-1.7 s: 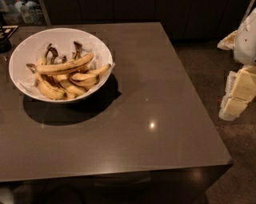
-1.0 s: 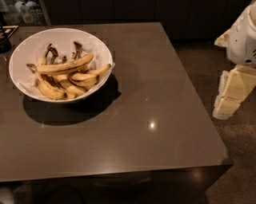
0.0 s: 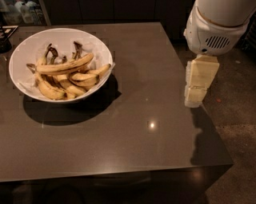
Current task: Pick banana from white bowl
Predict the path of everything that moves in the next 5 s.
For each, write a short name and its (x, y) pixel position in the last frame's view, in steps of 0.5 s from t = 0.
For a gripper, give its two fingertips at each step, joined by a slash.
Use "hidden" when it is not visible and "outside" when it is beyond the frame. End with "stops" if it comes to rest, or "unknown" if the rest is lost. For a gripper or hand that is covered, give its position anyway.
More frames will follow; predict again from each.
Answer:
robot gripper: (192, 105)/(187, 35) (172, 90)/(163, 17) (160, 81)/(148, 7) (151, 76)/(138, 3) (138, 67)/(129, 0) (133, 65)/(124, 0) (121, 63)/(109, 1) (106, 61)/(86, 4) (100, 63)/(73, 8) (95, 65)/(68, 13) (83, 68)/(60, 25)

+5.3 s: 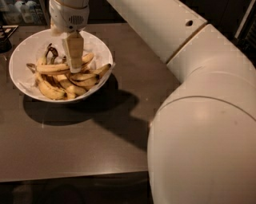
yellow banana: (64, 67) (64, 67) (64, 67) (64, 67) (64, 67) (64, 67) (65, 66) (67, 66) (71, 62) (76, 56) (81, 53)
robot gripper: (75, 71)/(56, 33) (70, 70)/(56, 47) (71, 71)/(59, 53) (74, 73)/(63, 55) (77, 75)/(66, 56) (78, 75)/(69, 58) (77, 71)/(71, 60) (79, 71)/(73, 60) (80, 67)/(74, 56) (81, 61)/(75, 50) (81, 59)/(75, 48)

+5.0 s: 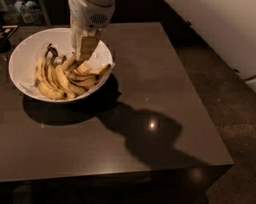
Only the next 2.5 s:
yellow banana: (81, 53) (80, 53) (78, 52) (77, 52) (78, 57) (82, 67)
robot gripper: (81, 59)/(75, 48) (80, 59)/(75, 47) (79, 57)/(73, 44) (79, 58)/(73, 43) (81, 64)/(75, 48) (86, 77)/(82, 59)

